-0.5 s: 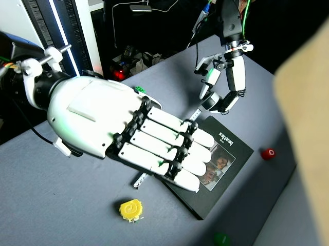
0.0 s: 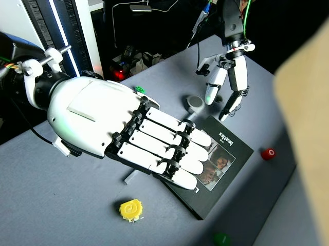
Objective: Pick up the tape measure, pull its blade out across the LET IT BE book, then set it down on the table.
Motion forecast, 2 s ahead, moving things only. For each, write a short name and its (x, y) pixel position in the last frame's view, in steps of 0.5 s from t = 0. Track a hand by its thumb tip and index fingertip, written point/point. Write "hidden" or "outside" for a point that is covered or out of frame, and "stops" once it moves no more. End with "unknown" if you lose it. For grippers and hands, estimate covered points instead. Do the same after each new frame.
left robot hand: (162, 122)/(210, 142) (162, 122)/(210, 142) (159, 126)/(191, 143) (155, 132)/(160, 145) (153, 136)/(141, 146)
right robot hand: (208, 103)/(222, 120) (215, 103)/(235, 124) (215, 102)/(237, 121) (211, 102)/(231, 112) (208, 101)/(228, 107)

